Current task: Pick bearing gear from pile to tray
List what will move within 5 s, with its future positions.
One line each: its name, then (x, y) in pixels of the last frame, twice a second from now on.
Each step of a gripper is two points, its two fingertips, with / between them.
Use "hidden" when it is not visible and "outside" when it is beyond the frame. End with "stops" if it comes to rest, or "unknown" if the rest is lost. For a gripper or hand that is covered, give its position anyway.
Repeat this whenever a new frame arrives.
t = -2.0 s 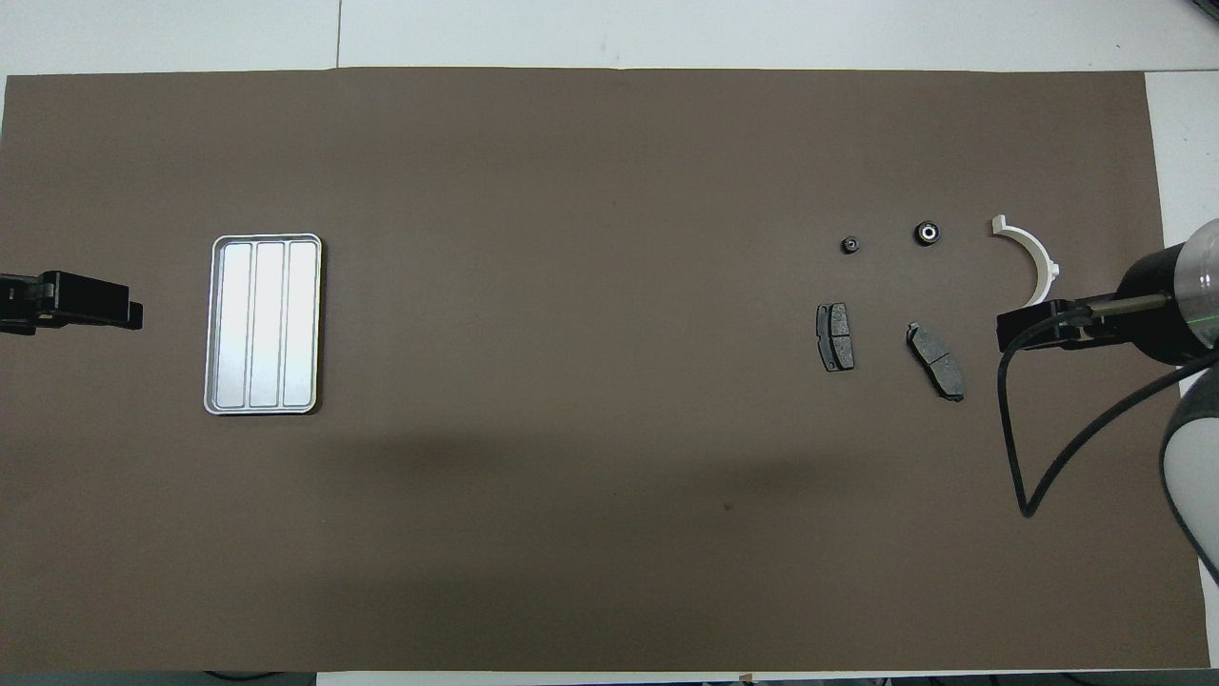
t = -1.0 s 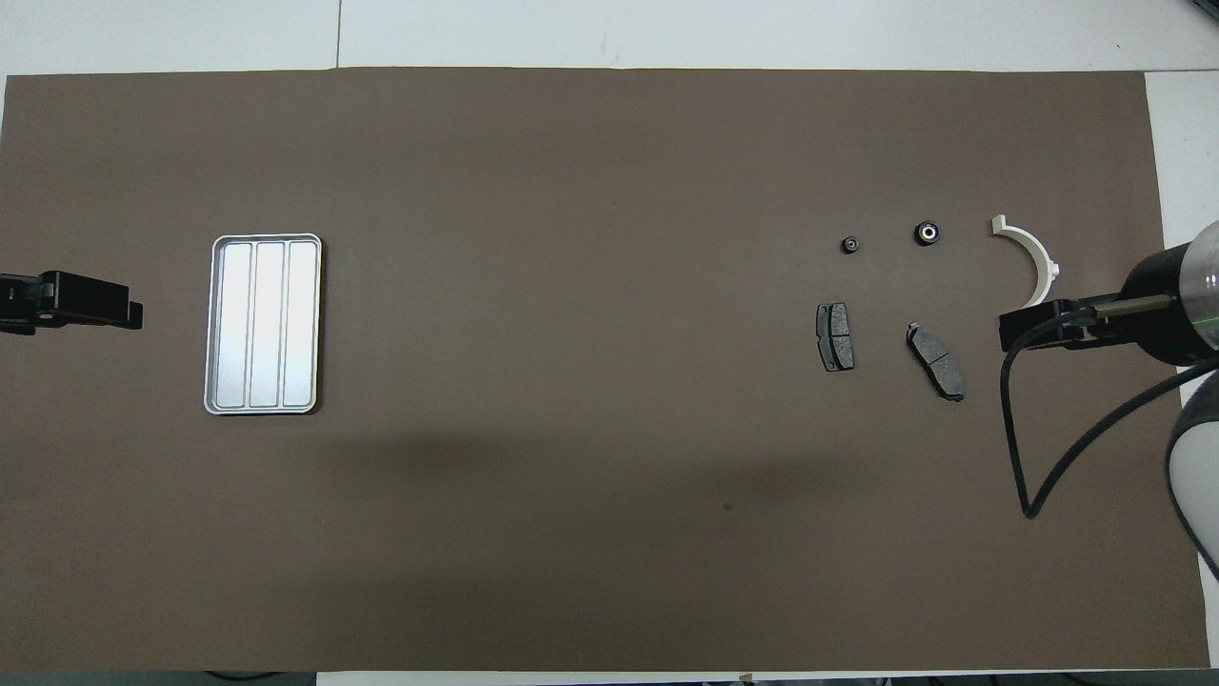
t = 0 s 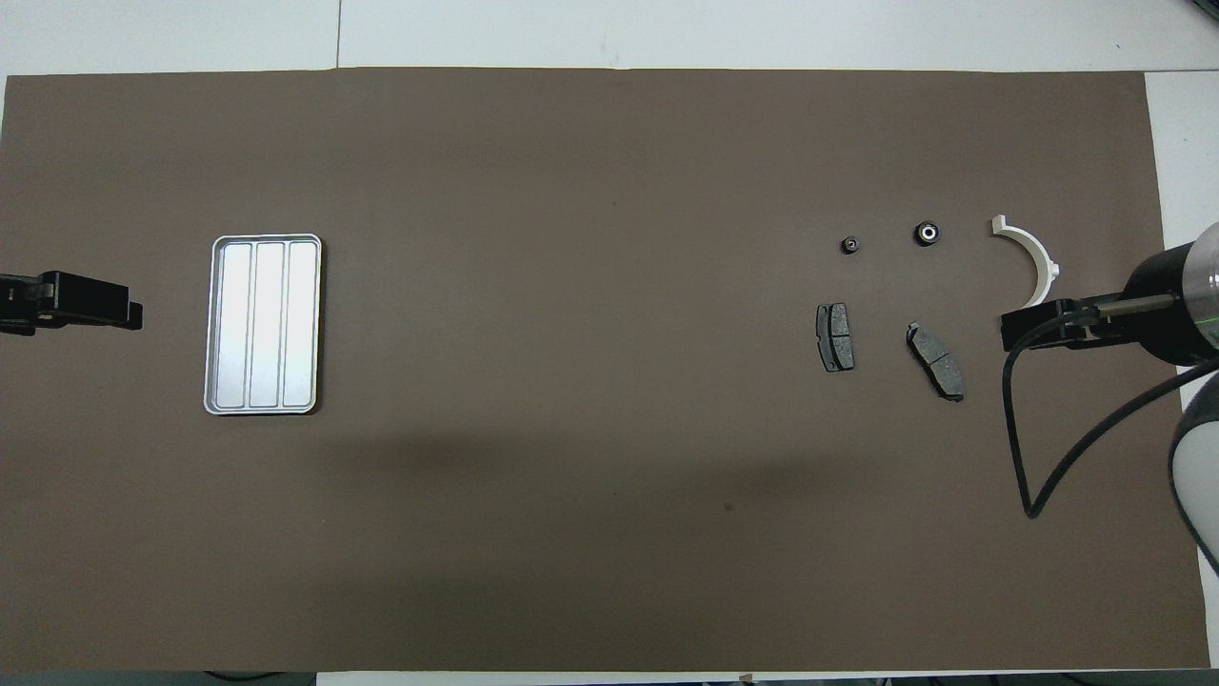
robot's right gripper: (1118, 329)/(1011, 337) (1125, 329)/(1018, 336) (1143, 329)/(1036, 333) (1155, 330)/(1047, 331) (1150, 330)/(1043, 332) (1145, 324)/(1038, 327) (1095, 311)/(995, 316) (1009, 293)/(923, 294) (936, 280)/(861, 271) (915, 263)/(847, 245) (867, 256)/(805, 236)

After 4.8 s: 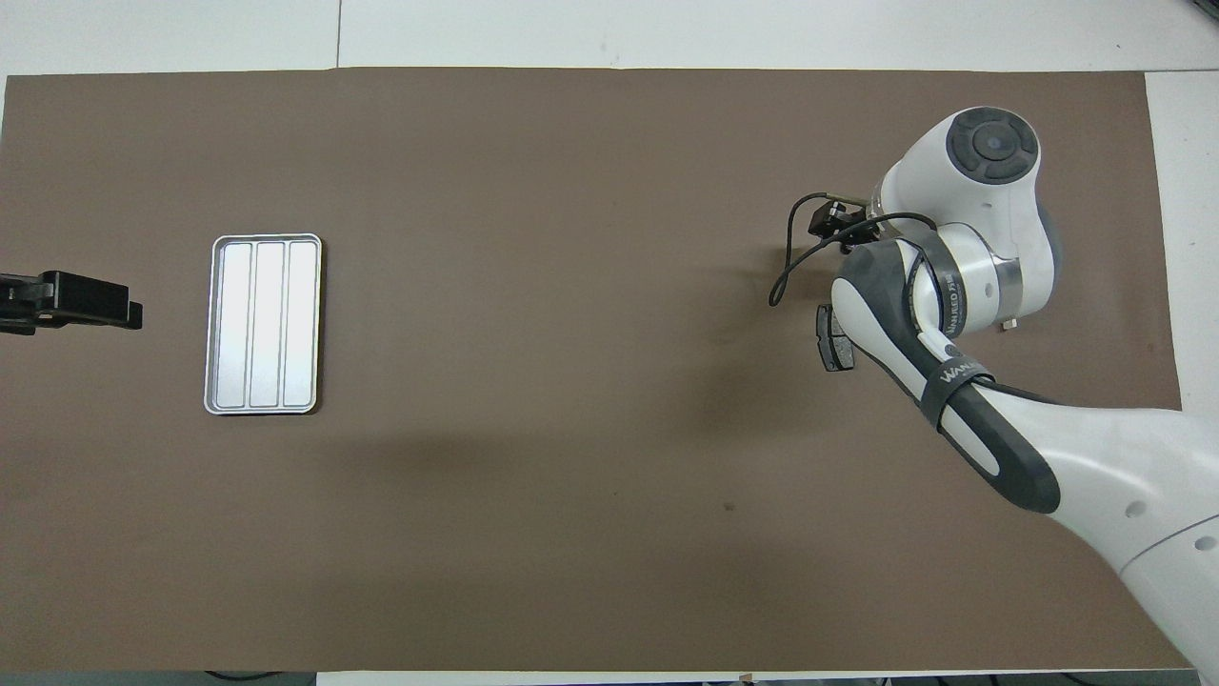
robot's right gripper: (885, 260)/(822, 240) (874, 252)/(812, 232) (883, 246)/(827, 227) (888, 249)/(833, 228) (882, 250)/(831, 230) (881, 254)/(832, 235) (871, 254)/(833, 239) (863, 252)/(847, 245) (862, 251)/(846, 245) (873, 234)/(855, 229) (814, 261)/(793, 256)

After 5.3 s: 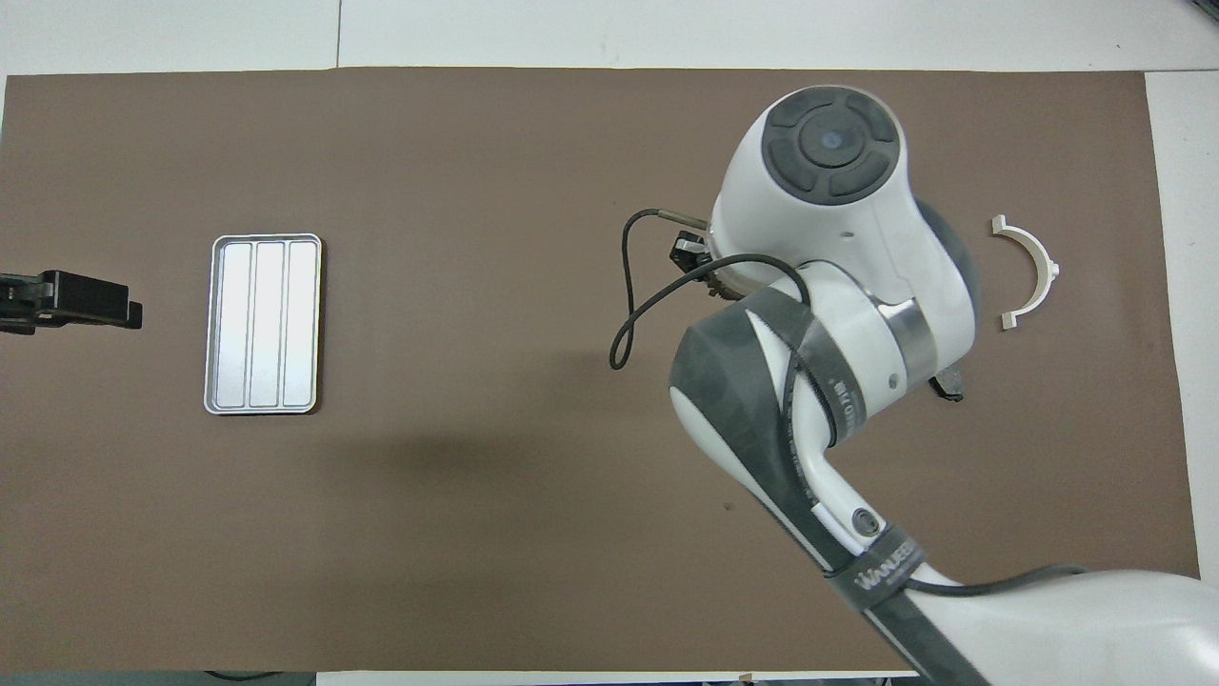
robot's left gripper: (127, 314)/(26, 322) (127, 314)/(26, 322) (127, 314)/(26, 322) (127, 314)/(26, 322) (123, 314)/(21, 322) (119, 315)/(15, 325) (185, 311)/(83, 318) (217, 308)/(130, 316) (285, 306)/(193, 318) (407, 286)/(325, 305) (528, 325)/(449, 348)
robot's right gripper: (736, 297)/(716, 289) (612, 347)/(595, 335) (603, 356)/(588, 345) (598, 350)/(584, 340) (605, 345)/(591, 336) (605, 345)/(591, 335) (624, 352)/(580, 323) (647, 332)/(593, 292) (729, 268)/(669, 235) (823, 232)/(753, 211) (961, 207)/(880, 200)

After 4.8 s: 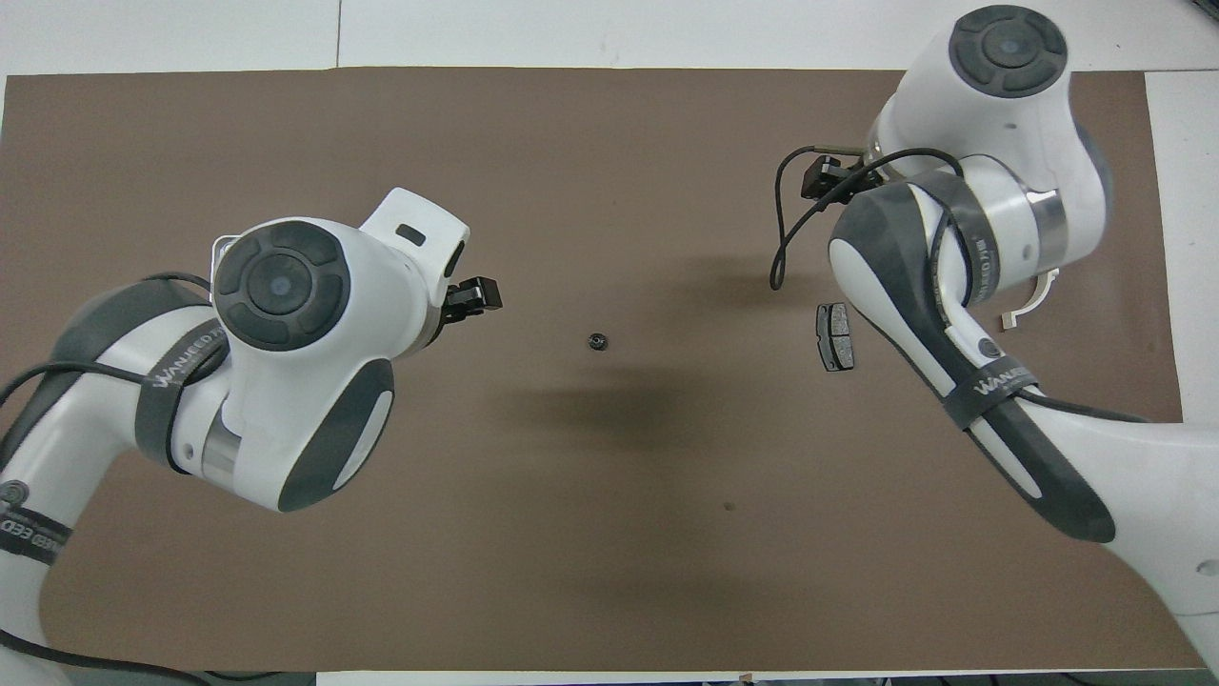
robot's left gripper: (487, 307)/(407, 329) (578, 349)/(502, 371) (618, 346)/(548, 366) (608, 332)/(541, 352) (611, 337)/(546, 354) (615, 336)/(549, 350) (620, 313)/(554, 327) (633, 312)/(568, 325) (637, 320)/(571, 329) (629, 332)/(564, 338) (624, 337)/(568, 342)
robot's right gripper: (912, 215)/(835, 203) (1002, 204)/(921, 202) (988, 209)/(911, 207) (972, 226)/(901, 219) (962, 233)/(898, 221) (955, 234)/(892, 222) (950, 237)/(892, 227) (945, 235)/(898, 228) (935, 230)/(911, 227) stops

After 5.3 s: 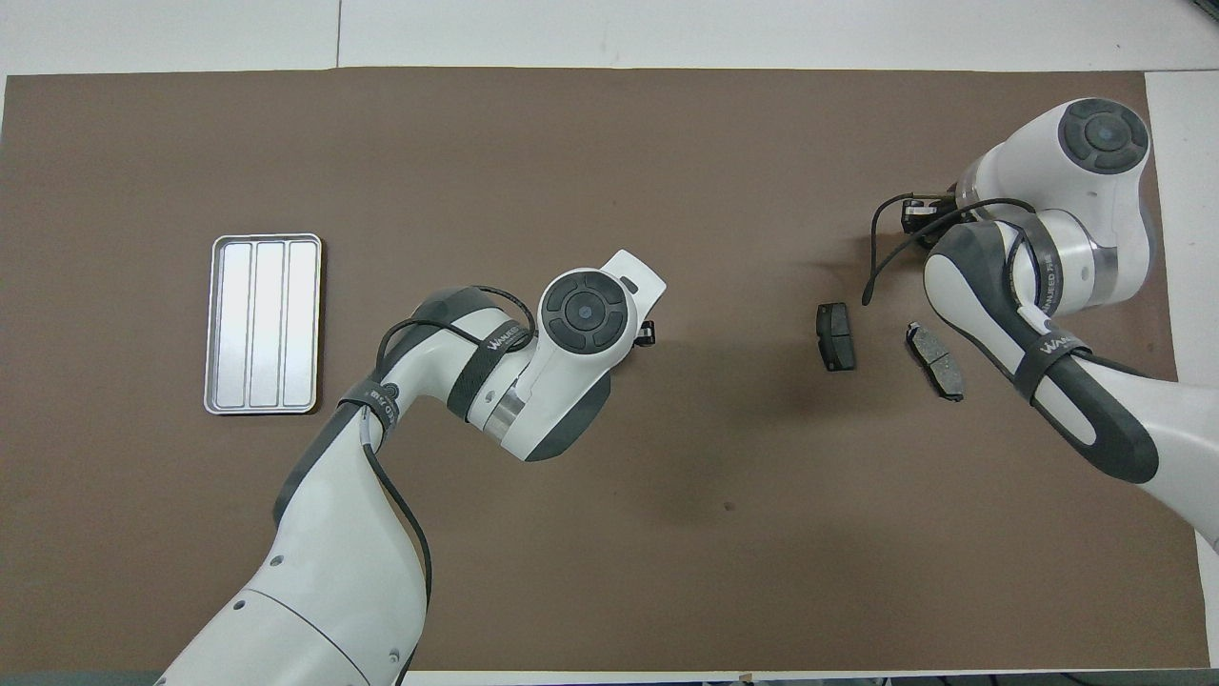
small black bearing gear: hidden hidden hidden hidden (195, 257) (214, 290) (223, 320) hidden hidden hidden hidden
robot's left gripper: (617, 338)/(576, 342) (605, 335)/(589, 337) (543, 284)/(524, 285) (285, 239)/(266, 240) (179, 254)/(160, 254) (214, 309)/(197, 308) (234, 338)/(216, 336) (252, 354)/(236, 353) (257, 358)/(241, 356) (263, 360)/(247, 358) (268, 360)/(252, 358)
robot's right gripper: (950, 231)/(924, 230) (979, 229)/(950, 229) (995, 233)/(964, 234) (999, 246)/(964, 248) (927, 265)/(892, 268) (781, 325)/(747, 319) (700, 371)/(669, 356) (621, 366)/(595, 352) (600, 359)/(575, 348) (584, 366)/(561, 357) (580, 359)/(557, 351)

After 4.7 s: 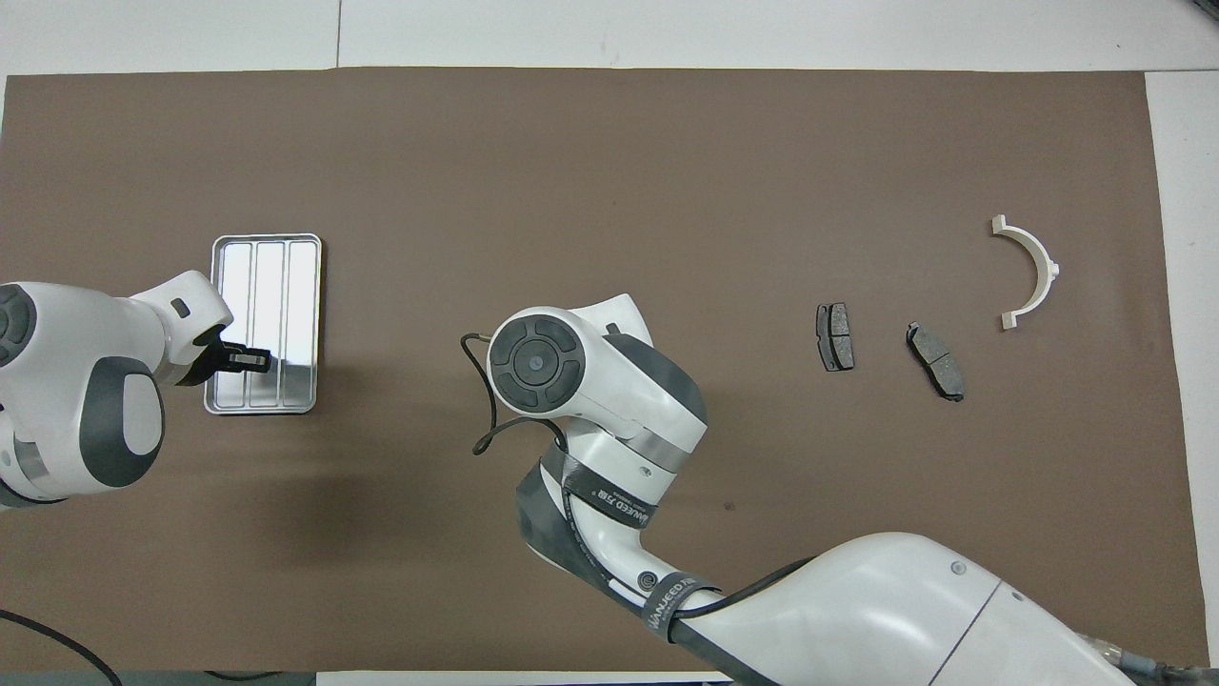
robot's left gripper: (265, 359)/(250, 358) (268, 360)/(252, 358) (268, 360)/(252, 358) (270, 359)/(251, 357) (279, 357)/(244, 353) (268, 354)/(248, 352) (279, 355)/(240, 351) (275, 353)/(229, 348) (254, 293)/(198, 290) (344, 255)/(289, 264) (452, 252)/(401, 267)
robot's right gripper: (578, 368)/(554, 360) (589, 349)/(566, 341) (599, 342)/(577, 334) (599, 341)/(576, 333) (595, 339)/(573, 332) (597, 340)/(570, 331) (616, 347)/(555, 327) (617, 345)/(556, 325) (624, 329)/(562, 307) (680, 295)/(607, 276) (788, 265)/(700, 253)

